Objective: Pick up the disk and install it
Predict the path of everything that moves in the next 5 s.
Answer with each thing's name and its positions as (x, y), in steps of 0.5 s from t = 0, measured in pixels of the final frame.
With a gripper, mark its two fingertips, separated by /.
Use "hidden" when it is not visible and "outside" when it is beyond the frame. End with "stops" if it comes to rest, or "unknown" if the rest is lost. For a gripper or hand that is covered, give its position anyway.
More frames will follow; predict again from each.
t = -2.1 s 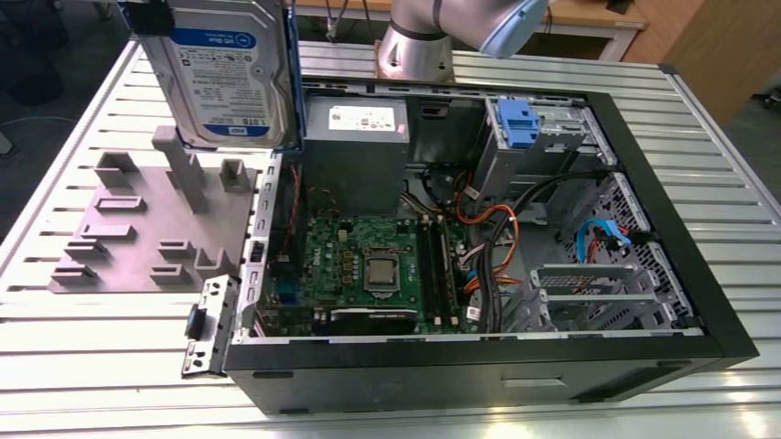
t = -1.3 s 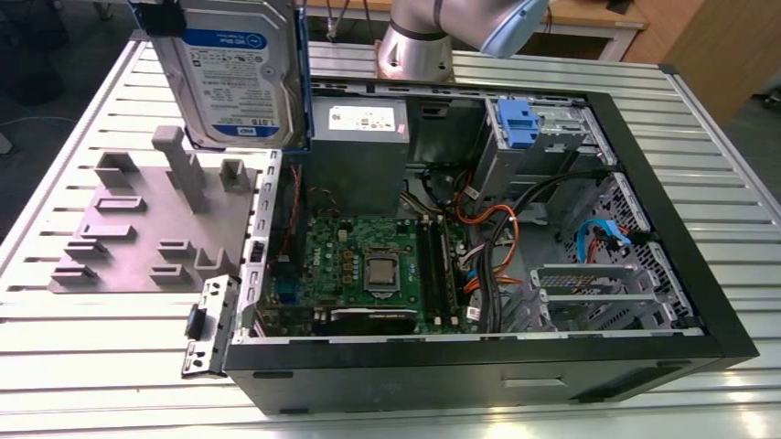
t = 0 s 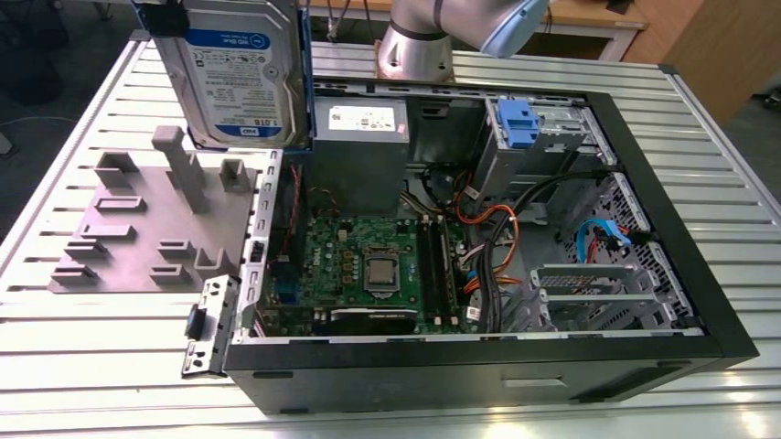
hard disk in blue caddy: (237, 72) (243, 73) (254, 75) (269, 77) (298, 79) (327, 82) (356, 83) (386, 85) (413, 88) (440, 90) (466, 91)
gripper: (182, 11)/(170, 31) (185, 12)/(174, 31) (197, 13)/(187, 33) (213, 19)/(203, 39) (245, 22)/(238, 43) (276, 25)/(271, 46) (307, 28)/(303, 48) (337, 31)/(335, 51) (367, 34)/(367, 54) (396, 37)/(398, 57) (423, 39)/(426, 59)

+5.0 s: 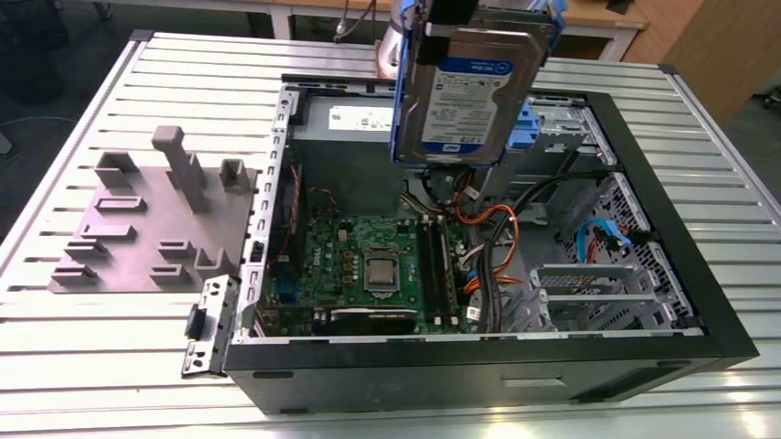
hard disk in blue caddy: (466, 91) (469, 92) (471, 93) (471, 93) (473, 102) (475, 113) (477, 121) (479, 130) (483, 132) (487, 132) (492, 133)
gripper: (423, 39)/(426, 59) (428, 40)/(431, 60) (428, 40)/(432, 60) (429, 40)/(432, 60) (430, 47)/(433, 68) (432, 60)/(435, 82) (434, 71)/(438, 94) (435, 78)/(439, 102) (440, 79)/(445, 104) (451, 80)/(455, 105) (451, 80)/(456, 105)

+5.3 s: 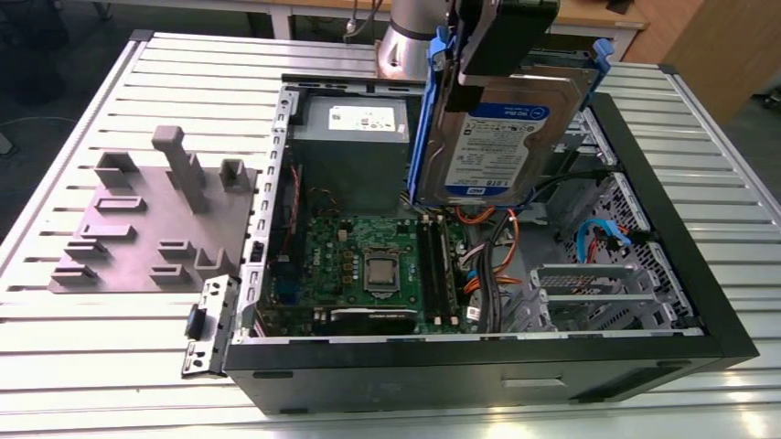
hard disk in blue caddy: (494, 133) (494, 135) (498, 144) (508, 153) (523, 159) (530, 173) (536, 187) (546, 193) (558, 196) (564, 203) (570, 208)
gripper: (451, 80)/(456, 105) (451, 81)/(456, 106) (453, 89)/(458, 114) (461, 100)/(466, 126) (480, 106)/(487, 133) (487, 118)/(495, 146) (491, 136)/(499, 166) (500, 142)/(508, 173) (514, 144)/(523, 174) (520, 150)/(529, 181) (531, 160)/(541, 192)

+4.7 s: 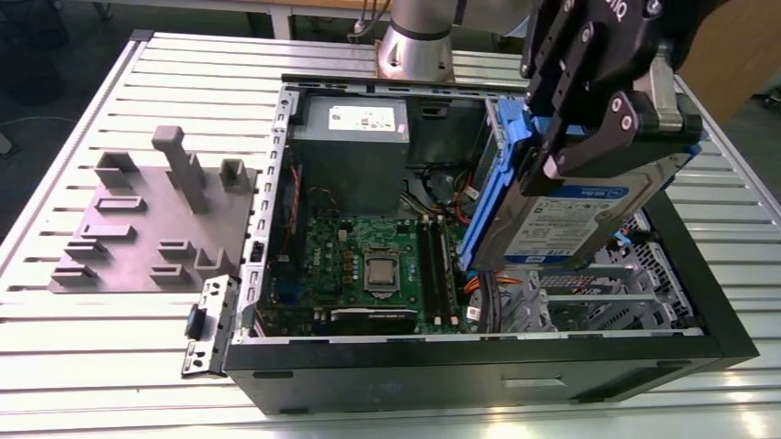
hard disk in blue caddy: (566, 206) (573, 209) (579, 212) (585, 215) (592, 218) (593, 221) (606, 223) (621, 225) (634, 225) (642, 226) (646, 227)
gripper: (522, 155)/(532, 187) (538, 163)/(549, 194) (552, 169)/(564, 200) (552, 169)/(564, 201) (552, 169)/(564, 201) (553, 171)/(564, 203) (561, 176)/(573, 208) (588, 178)/(602, 210) (604, 180)/(618, 211) (614, 182)/(629, 213) (617, 183)/(632, 214)

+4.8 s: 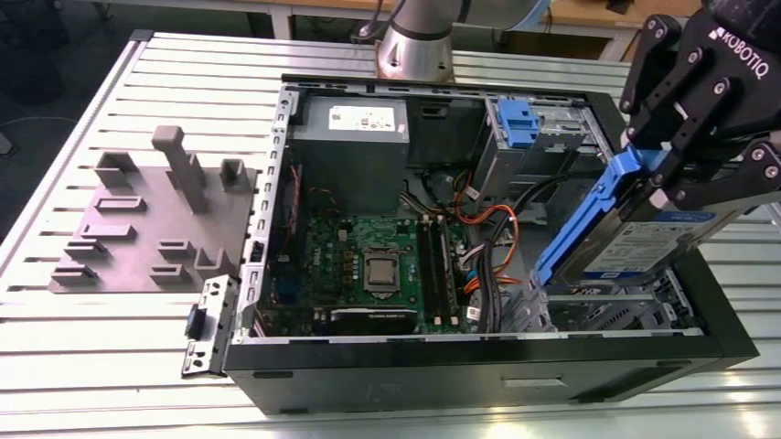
hard disk in blue caddy: (646, 227) (648, 228) (649, 230) (649, 233) (647, 235) (646, 236) (644, 238) (618, 258) (592, 279) (571, 295) (571, 295)
gripper: (616, 182)/(631, 213) (620, 185)/(635, 215) (621, 187)/(636, 218) (621, 190)/(636, 220) (619, 192)/(634, 223) (617, 195)/(631, 225) (615, 196)/(629, 226) (611, 195)/(629, 233) (606, 202)/(622, 240) (602, 217)/(611, 240) (601, 234)/(601, 236)

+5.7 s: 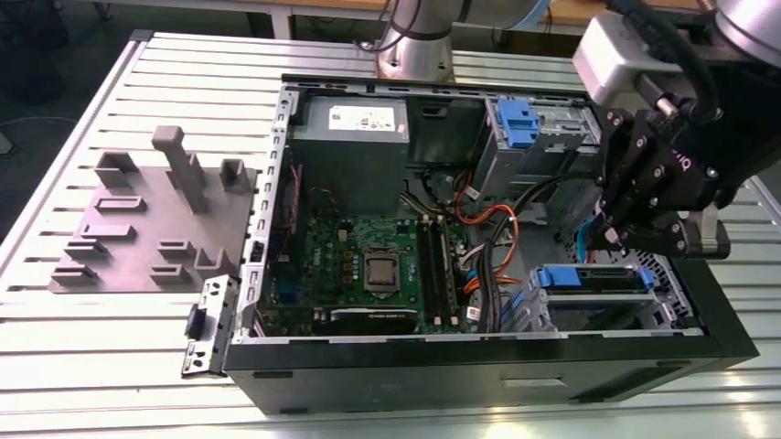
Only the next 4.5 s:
gripper: (593, 243)/(593, 244) (588, 249)/(588, 250) (583, 255)/(583, 256) (579, 260)/(579, 260) (579, 260)/(579, 261) (579, 260)/(579, 261) (579, 260)/(579, 261) (589, 260)/(589, 261) stops

